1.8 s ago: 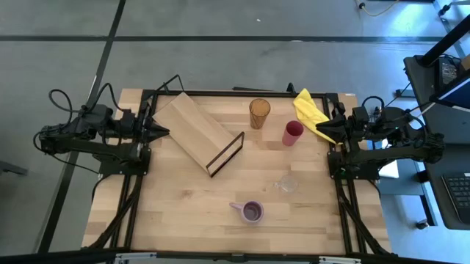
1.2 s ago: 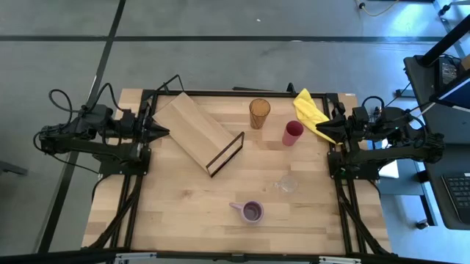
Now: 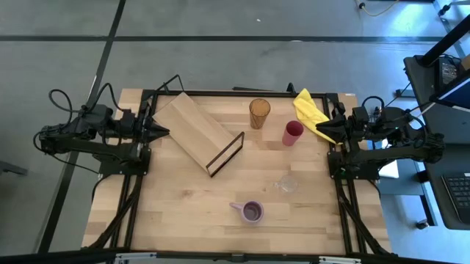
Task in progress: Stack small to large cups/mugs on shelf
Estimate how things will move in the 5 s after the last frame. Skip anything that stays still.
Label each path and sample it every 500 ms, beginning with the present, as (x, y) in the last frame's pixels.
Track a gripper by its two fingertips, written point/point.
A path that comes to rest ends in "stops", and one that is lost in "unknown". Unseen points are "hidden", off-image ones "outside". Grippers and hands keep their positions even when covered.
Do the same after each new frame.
robot's right gripper: (316, 128)/(315, 126) (316, 128)/(315, 126) (315, 128)/(315, 126) (318, 126)/(318, 124) (320, 127)/(319, 125) (321, 126)/(320, 124) (327, 120)/(325, 117) (331, 100)/(333, 96) (324, 101)/(328, 96) (297, 92)/(302, 87) (274, 86)/(279, 83)

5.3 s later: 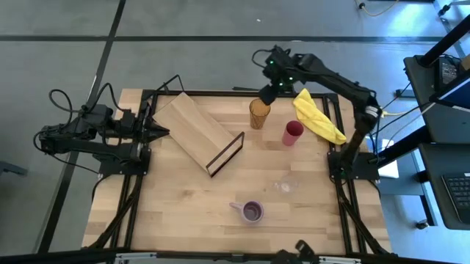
robot's right gripper: (266, 95)/(270, 91) (266, 95)/(270, 91) (261, 100)/(266, 97) (259, 95)/(264, 92) (244, 60)/(247, 55) (256, 112)/(253, 103) (257, 129)/(254, 119) (254, 130)/(252, 121) (254, 131)/(253, 122) (254, 131)/(253, 121) (254, 109)/(254, 101)

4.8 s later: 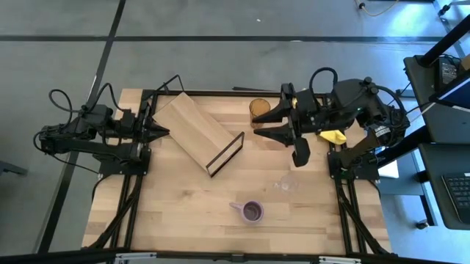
amber plastic tumbler: (259, 114) (259, 114) (259, 114) (259, 114) (259, 114) (259, 114) (259, 114) (259, 114) (255, 112) (243, 115) (227, 121)
robot's right gripper: (254, 130)/(252, 120) (261, 75)/(262, 71) (265, 48)/(267, 45) (263, 71)/(267, 70) (268, 90)/(272, 88) (265, 94)/(271, 90) (261, 102)/(267, 98) (261, 107)/(266, 103) (259, 107)/(260, 106) (250, 90)/(251, 90) (232, 98)/(232, 98)

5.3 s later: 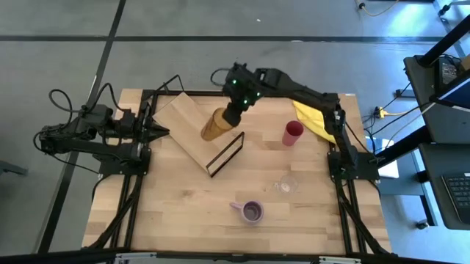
amber plastic tumbler: (218, 124) (213, 127) (207, 129) (204, 132) (210, 132) (216, 131) (216, 132) (212, 133) (216, 137) (215, 140) (215, 143)
robot's right gripper: (225, 114)/(226, 114) (224, 121)/(224, 121) (228, 126)/(228, 125) (210, 120)/(210, 120) (219, 118)/(219, 118) (223, 124)/(224, 123) (220, 124)/(221, 123) (217, 125)/(218, 123) (220, 128)/(222, 126) (218, 132)/(219, 130) (217, 130)/(218, 129)

